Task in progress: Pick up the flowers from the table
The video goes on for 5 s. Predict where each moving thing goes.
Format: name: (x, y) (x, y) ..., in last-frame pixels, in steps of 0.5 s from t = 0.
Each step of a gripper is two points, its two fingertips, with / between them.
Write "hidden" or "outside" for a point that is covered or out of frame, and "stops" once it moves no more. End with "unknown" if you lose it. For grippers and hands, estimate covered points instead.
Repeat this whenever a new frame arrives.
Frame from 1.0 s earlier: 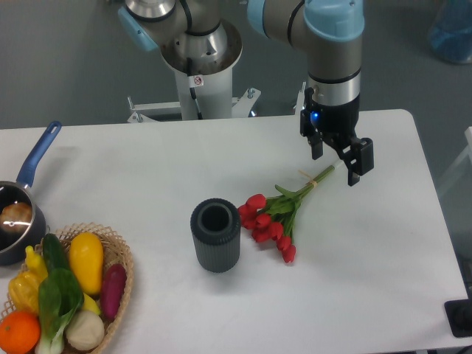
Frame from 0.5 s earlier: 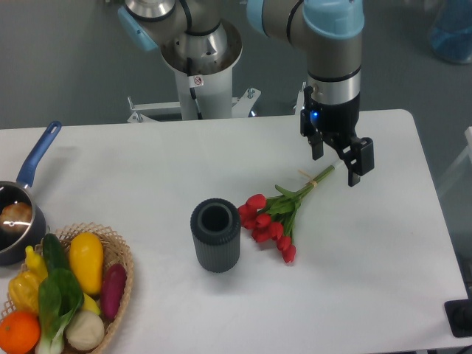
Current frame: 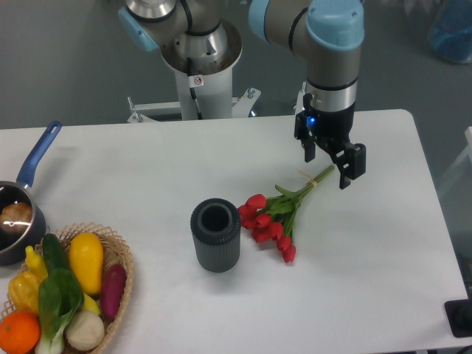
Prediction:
gripper: (345, 185)/(312, 160) (322, 185)/(292, 161) (324, 181)/(293, 158) (327, 191)/(297, 167) (327, 200)/(298, 175) (324, 202)/(296, 177) (320, 203)/(294, 177) (316, 205)/(291, 179) (315, 207)/(290, 180) (311, 204)/(294, 185) (308, 201)/(297, 190)

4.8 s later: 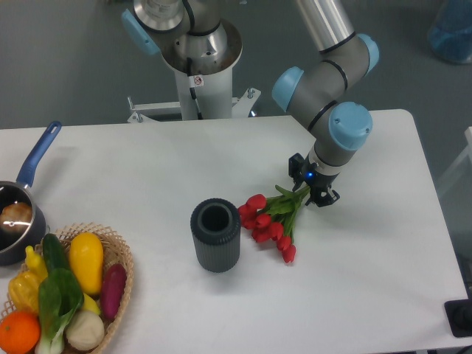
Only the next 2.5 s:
bunch of red tulips: (278, 214) (282, 214) (286, 214) (292, 215) (304, 212) (317, 206)
gripper: (309, 202)/(296, 188) (306, 200)/(298, 191) (307, 198)/(302, 192) (323, 199)/(317, 193) (326, 201)/(319, 195) (343, 200)/(334, 195)

